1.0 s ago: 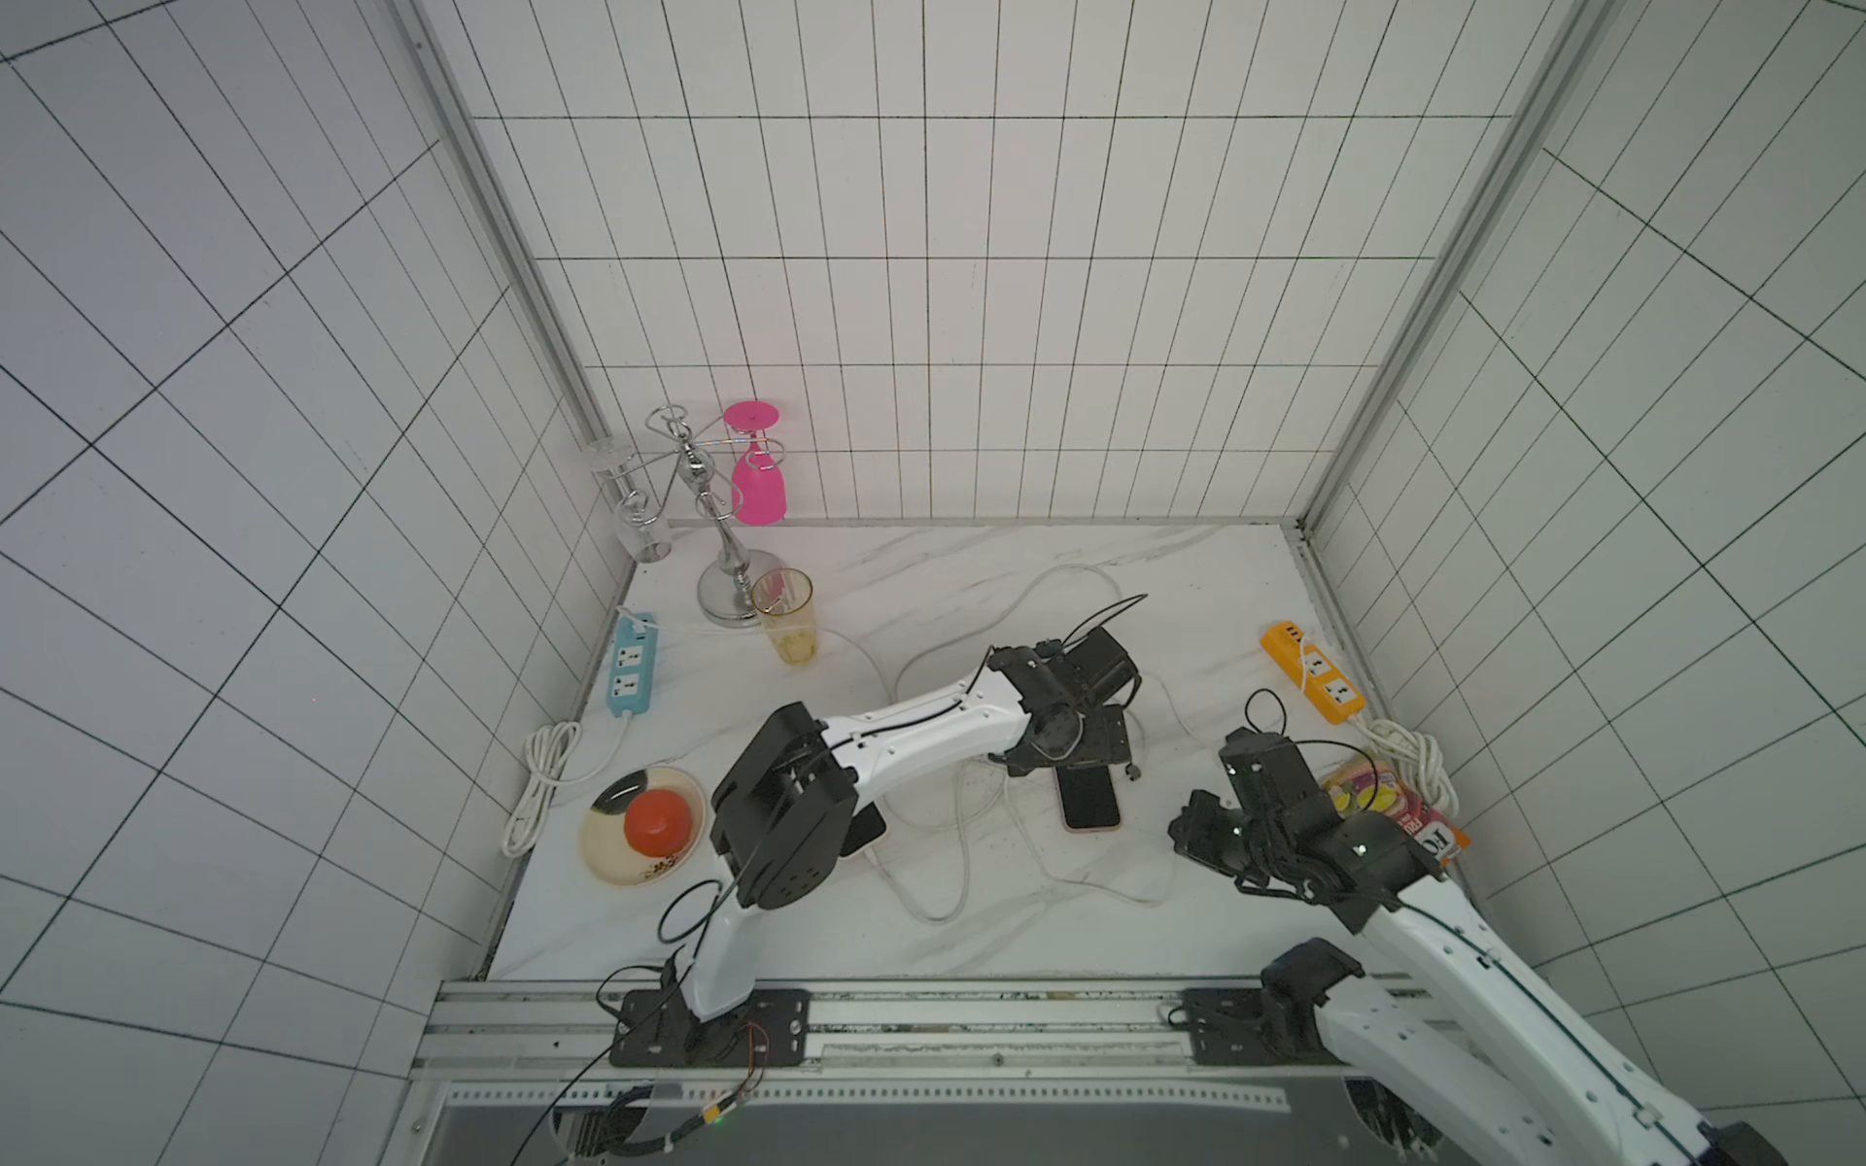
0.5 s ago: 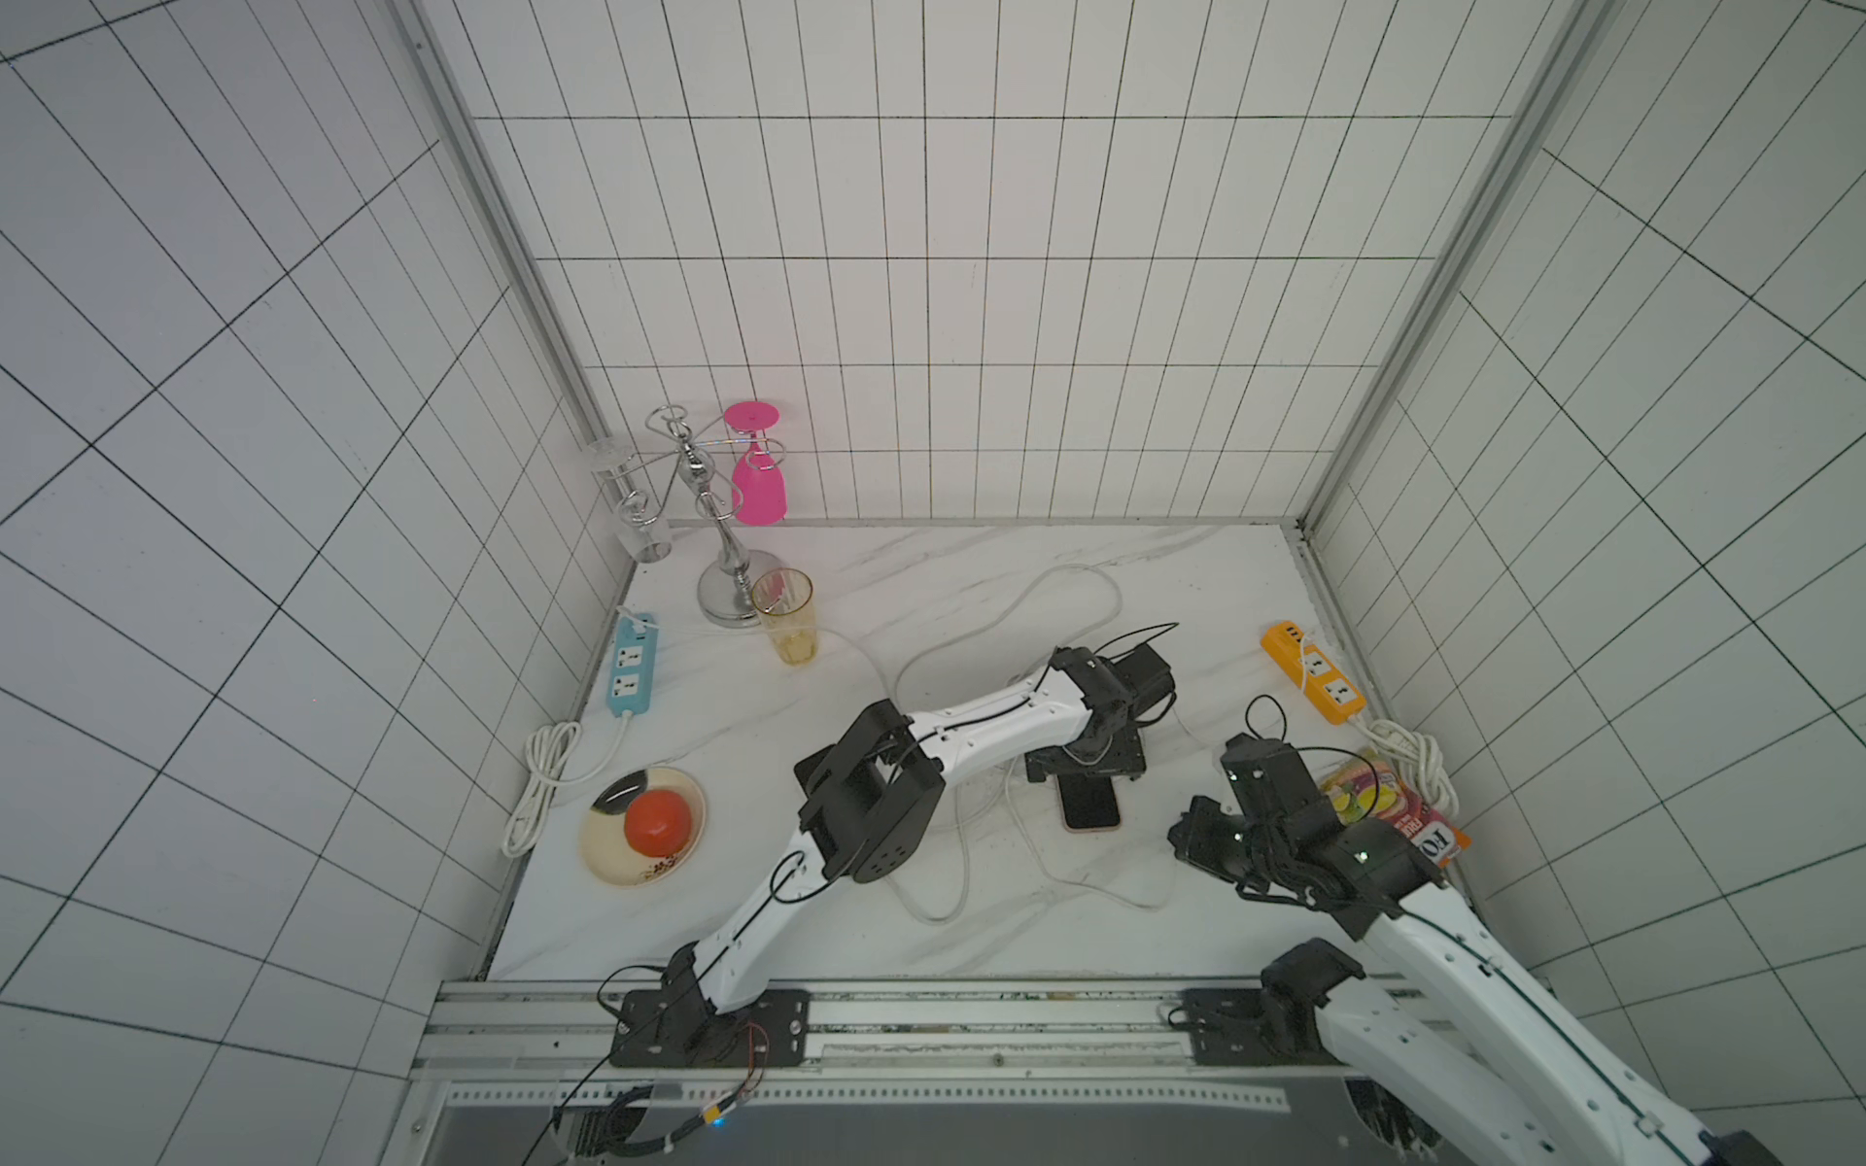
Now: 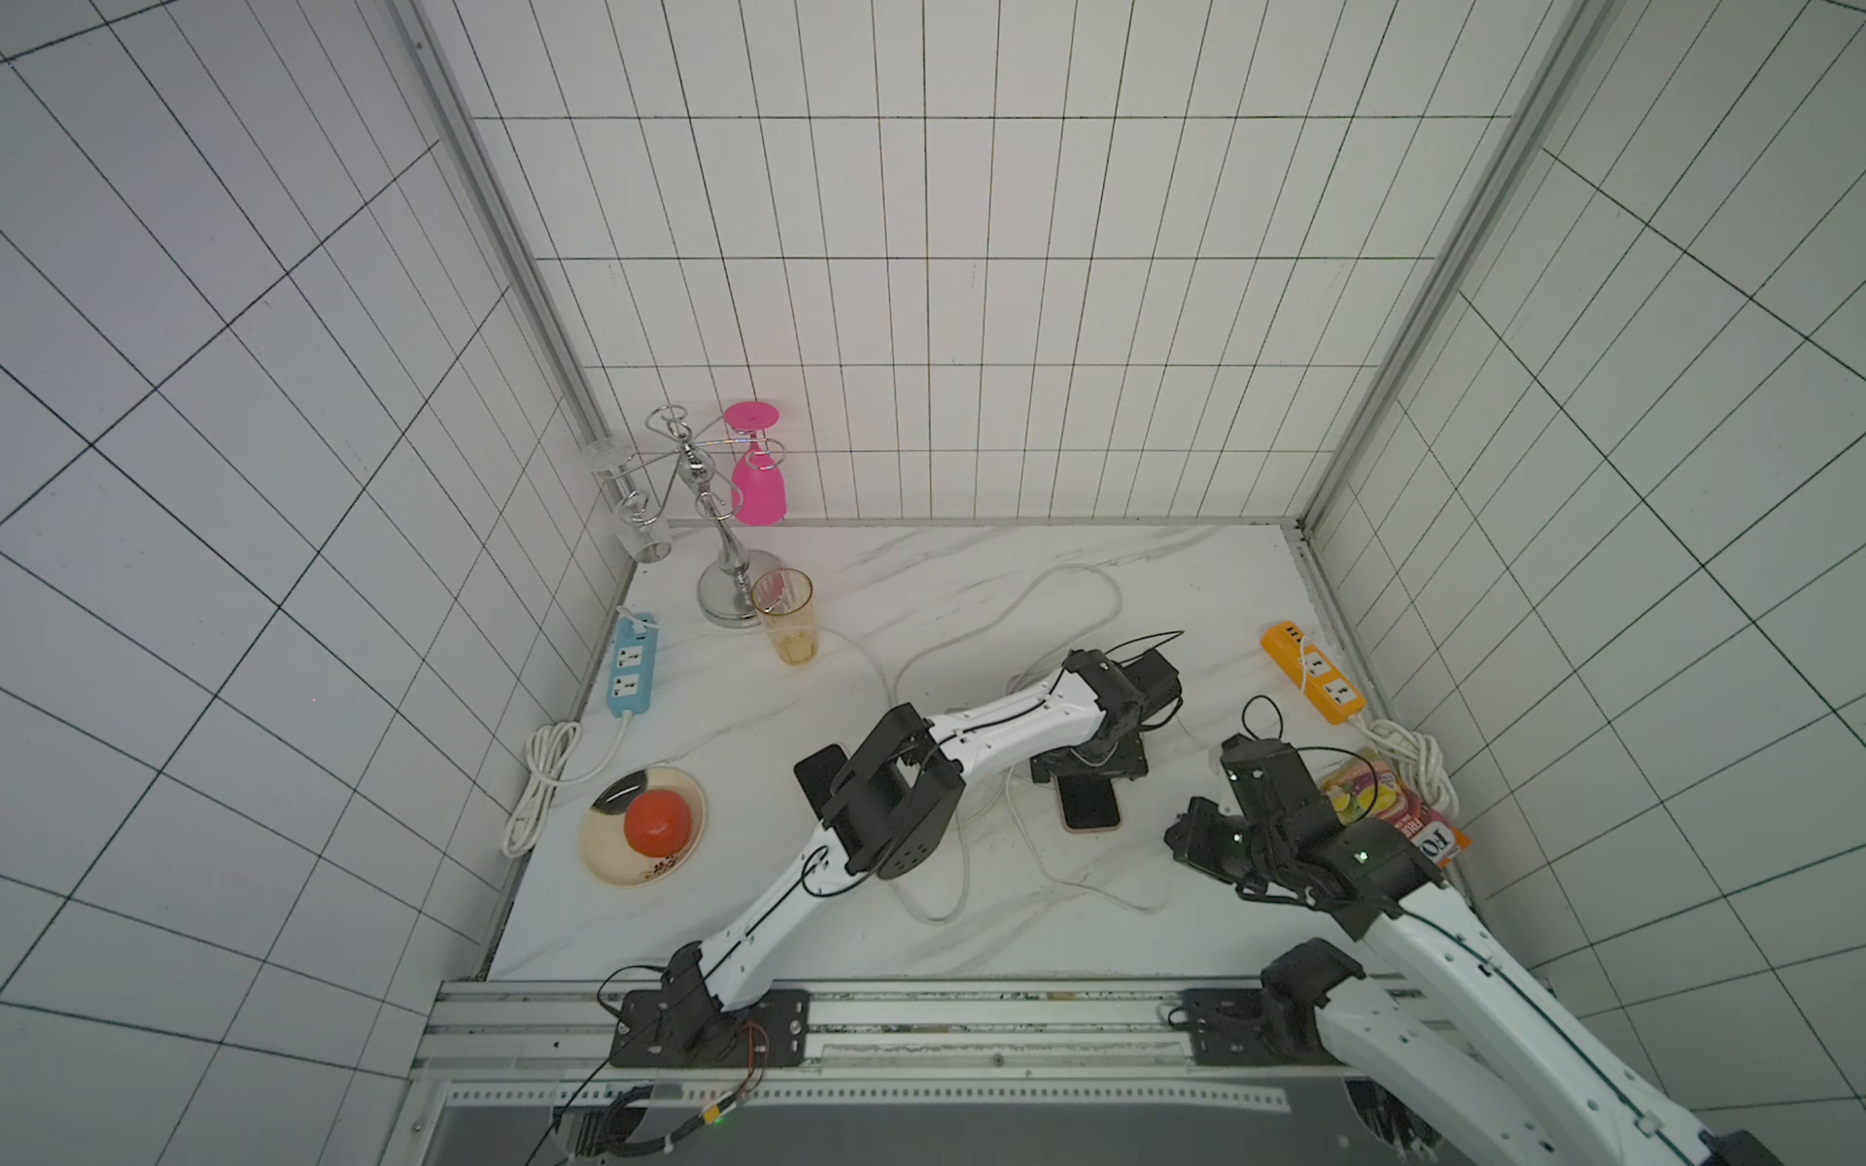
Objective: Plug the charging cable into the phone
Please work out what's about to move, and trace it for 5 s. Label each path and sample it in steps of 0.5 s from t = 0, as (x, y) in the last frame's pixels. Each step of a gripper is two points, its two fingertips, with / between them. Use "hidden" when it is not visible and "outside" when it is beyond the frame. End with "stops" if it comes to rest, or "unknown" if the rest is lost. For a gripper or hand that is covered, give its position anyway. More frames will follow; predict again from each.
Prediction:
black phone with pink case: (1082, 778) (1079, 778) (1055, 765) (1029, 750) (1013, 743) (1015, 746) stops
robot's left gripper: (1049, 775)/(1119, 772) (1051, 776)/(1105, 774) (1017, 739)/(1075, 734) (989, 719)/(1051, 706) stops
robot's right gripper: (1168, 838)/(1173, 840) (1166, 838)/(1171, 841) (1114, 829)/(1118, 829) (1062, 855)/(1064, 853) (1040, 846)/(1042, 844) (1030, 840)/(1032, 838) stops

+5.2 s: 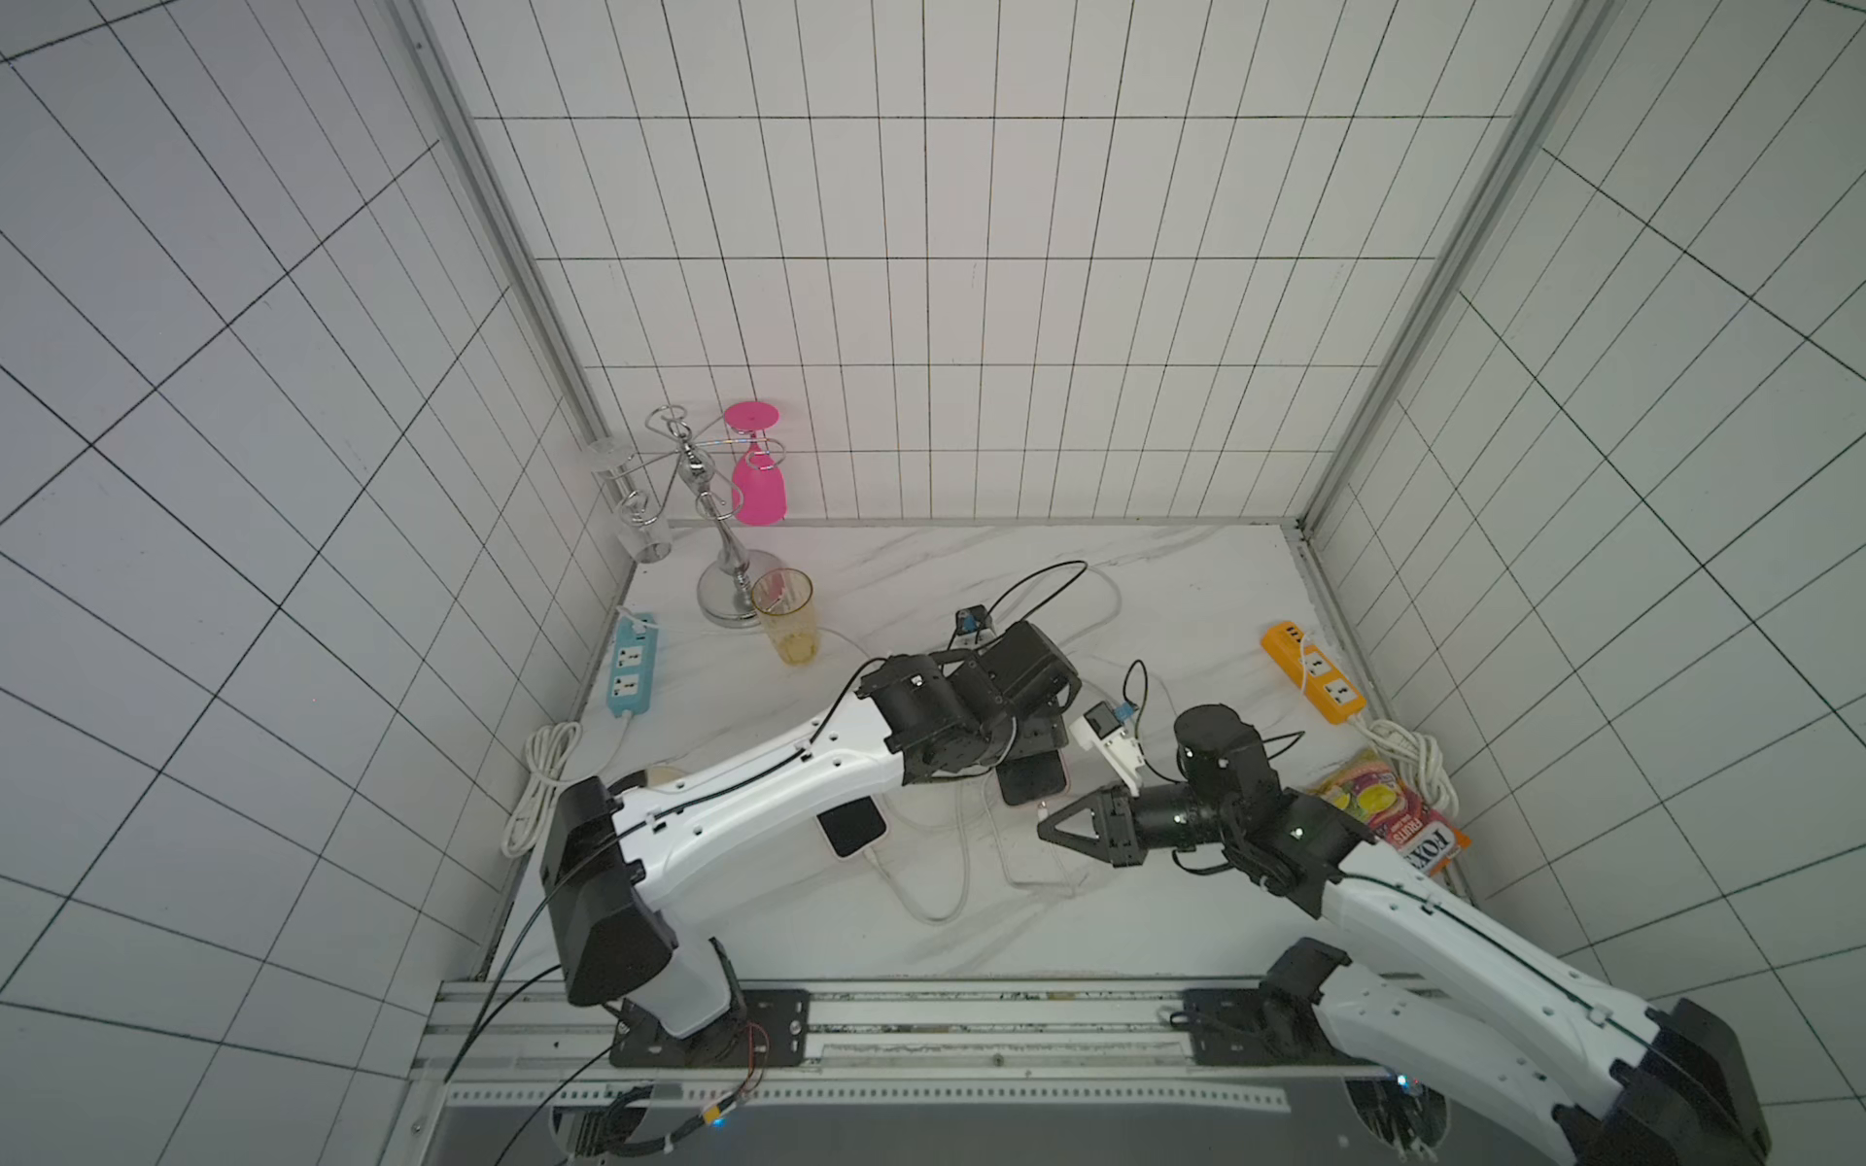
robot's left gripper: (988, 731)/(1051, 717) (988, 733)/(1051, 719) (988, 738)/(1051, 724) (990, 740)/(1053, 726) (989, 740)/(1051, 724) (992, 736)/(1048, 724) (1002, 743)/(1059, 736) (975, 700)/(1050, 698) (680, 731)/(760, 703) (651, 720)/(710, 686) (702, 680)/(769, 663)
robot's right gripper: (1038, 830)/(1040, 828) (1037, 829)/(1038, 828) (1036, 829)/(1038, 828) (1040, 826)/(1042, 825) (1040, 815)/(1051, 811) (1074, 824)/(1094, 815) (1087, 822)/(1114, 818) (1113, 765)/(1156, 768) (1210, 725)/(1285, 737) (1256, 708)/(1325, 731) (1255, 660)/(1323, 682)

